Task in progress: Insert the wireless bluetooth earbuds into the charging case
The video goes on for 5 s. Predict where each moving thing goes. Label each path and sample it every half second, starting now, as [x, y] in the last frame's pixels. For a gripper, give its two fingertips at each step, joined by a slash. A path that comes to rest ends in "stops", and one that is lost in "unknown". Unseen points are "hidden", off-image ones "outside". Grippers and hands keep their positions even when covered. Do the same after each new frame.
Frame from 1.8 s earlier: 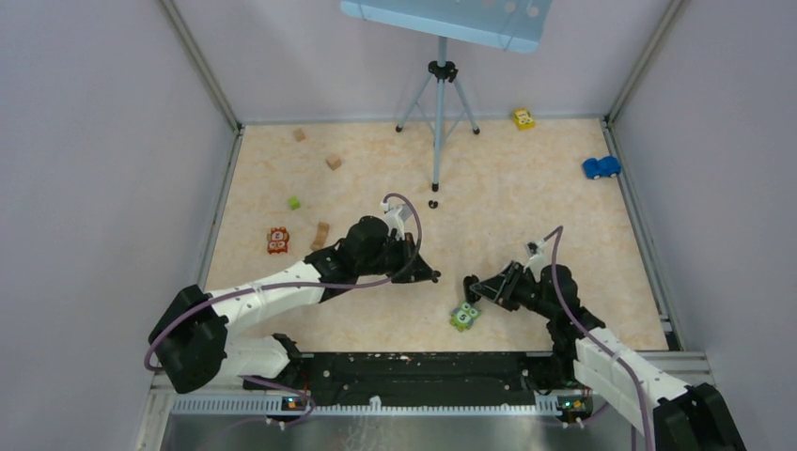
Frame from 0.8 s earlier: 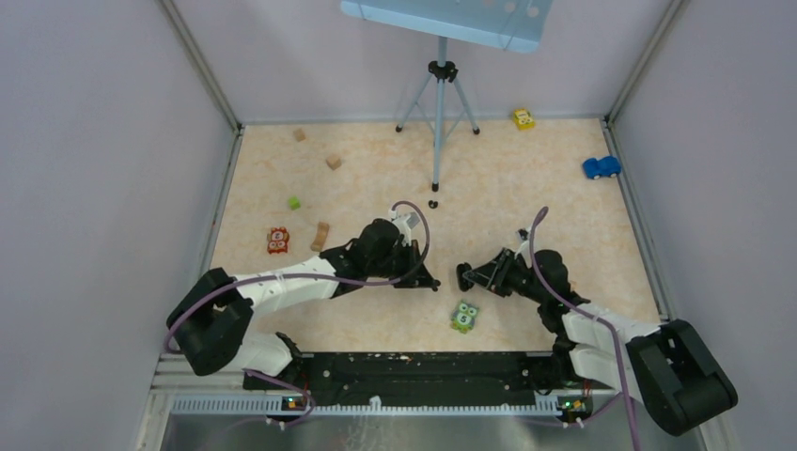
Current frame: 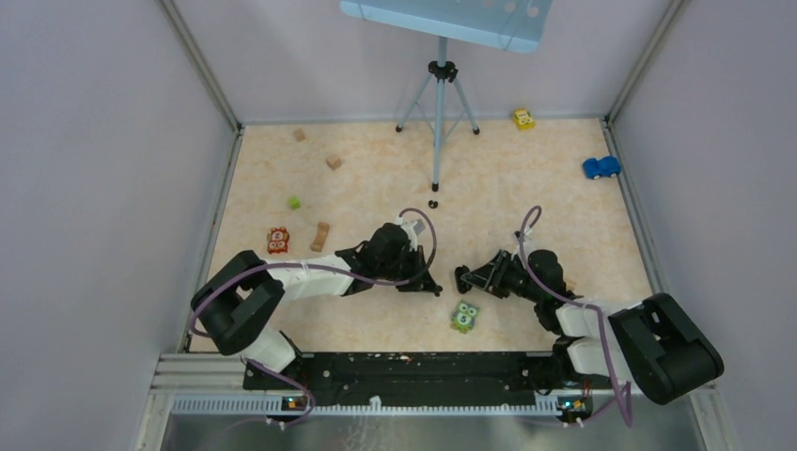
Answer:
black charging case: [463, 279] [462, 280] [461, 281] [460, 282] [460, 284] [460, 284] [462, 276] [464, 268] [468, 264] stops
black earbud: [438, 292] [440, 290] [442, 289] [444, 287] [446, 286] [446, 285] [450, 278] [453, 271] [453, 275] [461, 276] [465, 274]
robot's left gripper: [438, 289]/[438, 289] [439, 287]/[439, 287] [443, 287]/[443, 287] [444, 286]/[444, 286] [447, 284]/[447, 284] [446, 285]/[446, 285] [448, 277]/[448, 277] [454, 267]/[454, 267] [455, 275]/[455, 275] [462, 269]/[462, 269] [467, 273]/[467, 273]
robot's right gripper: [463, 276]/[467, 278] [462, 279]/[466, 281] [461, 279]/[465, 281] [461, 278]/[465, 280] [459, 279]/[464, 281] [460, 280]/[463, 281] [463, 279]/[466, 280] [467, 266]/[469, 266] [470, 262]/[473, 263] stops

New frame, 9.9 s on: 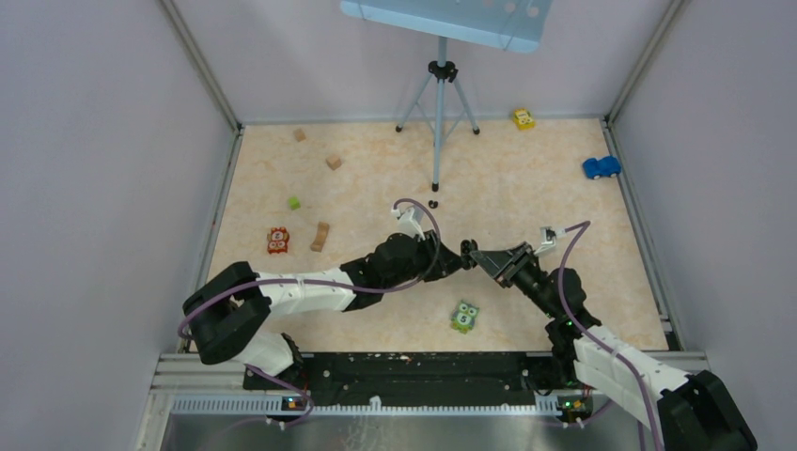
black charging case: [468, 254] [470, 256] [471, 258] [473, 260] [475, 262] [476, 264] [478, 266] [480, 268] [480, 270] stops
robot's left gripper: [459, 262]/[466, 261] [460, 262]/[467, 260] [432, 256]/[446, 255] [398, 222]/[415, 221] [421, 203]/[438, 205] [425, 200]/[438, 202] [431, 204]/[440, 206] [426, 212]/[436, 214] [411, 255]/[422, 259] [434, 219]/[444, 221] [441, 224]/[450, 227]
robot's right gripper: [472, 252]/[473, 253] [472, 252]/[473, 253] [472, 254]/[474, 255] [483, 264]/[485, 266] [486, 270]/[489, 272] stops

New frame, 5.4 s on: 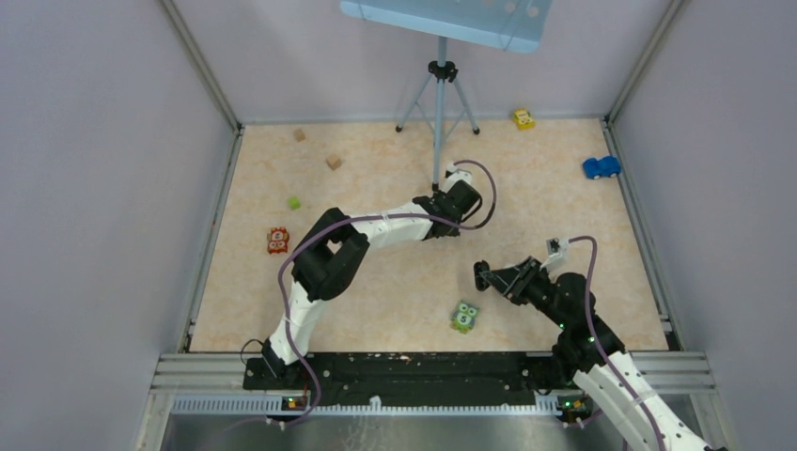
robot's left gripper: [440, 223]/[449, 225] [439, 220]/[447, 222] [430, 226]/[439, 228] [424, 232]/[433, 234] [435, 218]/[444, 220] [437, 221]/[446, 222] [419, 237]/[428, 238] [411, 235]/[428, 236] [414, 229]/[424, 226] stops

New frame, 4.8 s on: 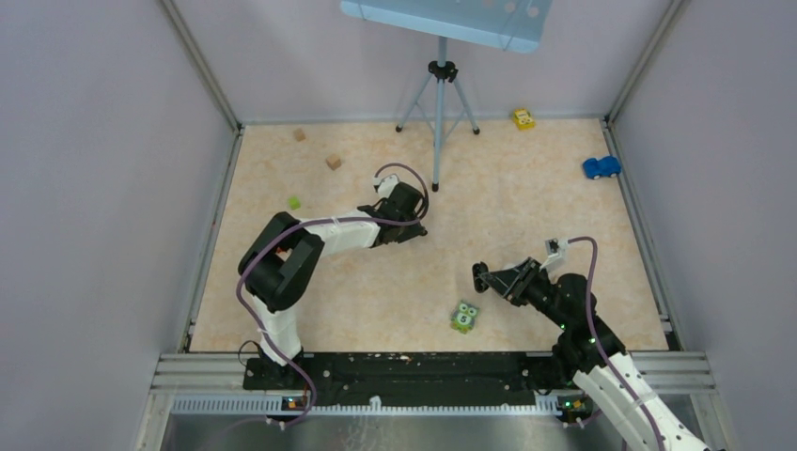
black earbud: [423, 232] [427, 229] [427, 229] [434, 232] [452, 246] [460, 262] [468, 265] [472, 264] [474, 263] [476, 262] hidden
robot's left gripper: [413, 233]/[420, 229] [418, 230]/[424, 227] [423, 228]/[424, 228] [429, 223]/[429, 223] [450, 248]/[450, 248] [462, 267]/[462, 267] [464, 258]/[464, 258] [466, 259]/[466, 259] [472, 259]/[472, 259] [474, 259]/[474, 259] [475, 259]/[479, 259]

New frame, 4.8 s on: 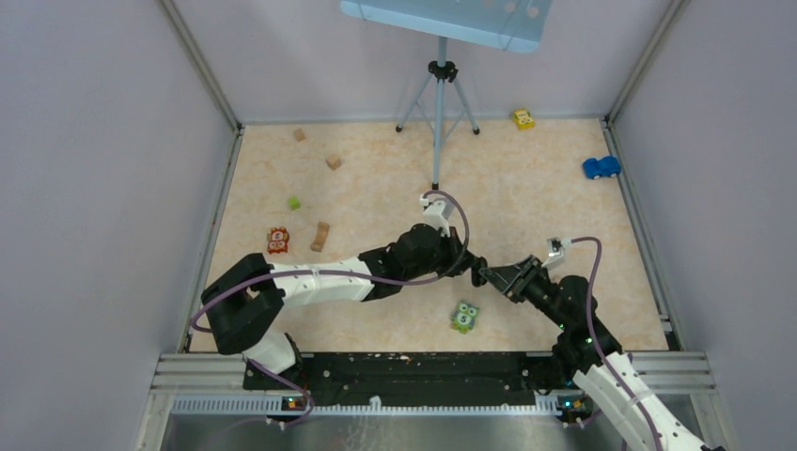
robot's left gripper: [476, 259]/[476, 259] [474, 259]/[478, 259] [467, 258]/[477, 259] [470, 259]/[475, 260] [479, 248]/[483, 249] [465, 252]/[469, 252] [459, 262]/[472, 274] [457, 266]/[466, 276] [463, 268]/[472, 276] [466, 263]/[474, 271] [471, 261]/[476, 266]

